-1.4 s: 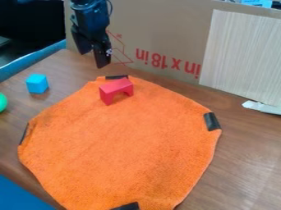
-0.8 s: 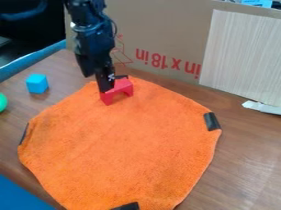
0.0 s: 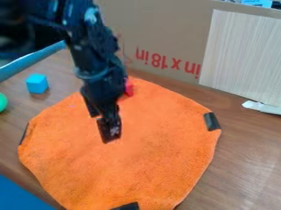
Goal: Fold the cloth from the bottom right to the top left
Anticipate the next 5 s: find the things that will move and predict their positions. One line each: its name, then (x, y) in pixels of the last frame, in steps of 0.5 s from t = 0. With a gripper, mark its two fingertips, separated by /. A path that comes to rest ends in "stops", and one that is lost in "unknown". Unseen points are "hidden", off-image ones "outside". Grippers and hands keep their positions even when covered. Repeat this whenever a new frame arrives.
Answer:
orange cloth: (119, 144) (119, 144) (119, 144) (119, 143) (117, 142) (116, 141) (116, 137) (116, 126) (117, 116) (118, 104) (115, 95)
black robot gripper: (97, 116)/(112, 140) outside outside outside outside outside outside outside outside (110, 75)/(113, 77) (110, 63)/(114, 65)

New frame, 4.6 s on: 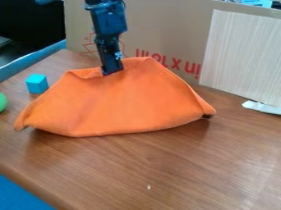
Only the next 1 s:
orange cloth: (118, 100) (115, 94) (115, 92)
black robot gripper: (110, 71)/(113, 73) (111, 61)/(114, 63) (111, 56)/(115, 58)

